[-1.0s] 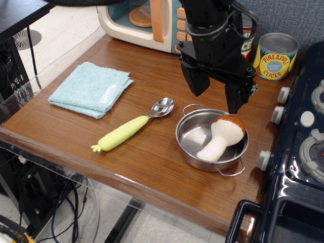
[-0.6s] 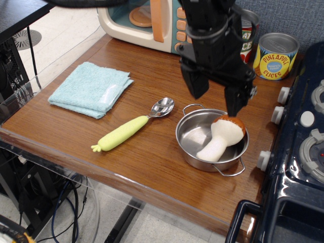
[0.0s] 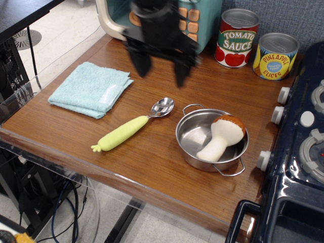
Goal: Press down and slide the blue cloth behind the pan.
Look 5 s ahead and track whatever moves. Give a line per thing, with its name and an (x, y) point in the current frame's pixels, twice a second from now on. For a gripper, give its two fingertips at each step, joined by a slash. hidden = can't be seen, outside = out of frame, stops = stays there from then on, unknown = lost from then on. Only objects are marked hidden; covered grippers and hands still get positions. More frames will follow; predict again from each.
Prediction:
light blue folded cloth: (90, 89) (90, 89) (90, 89) (90, 89) (92, 89) (114, 82) (160, 77) (199, 83) (208, 85) (210, 87) (210, 88)
black robot gripper: (143, 76)/(180, 86) (100, 72)/(136, 77) (90, 84)/(124, 89) (80, 91)/(113, 97) (82, 93)/(113, 98) (106, 85)/(136, 90) (153, 78)/(181, 85) (191, 85)/(218, 96) (199, 87)/(226, 98) (203, 86)/(231, 96) (210, 50)/(241, 58)

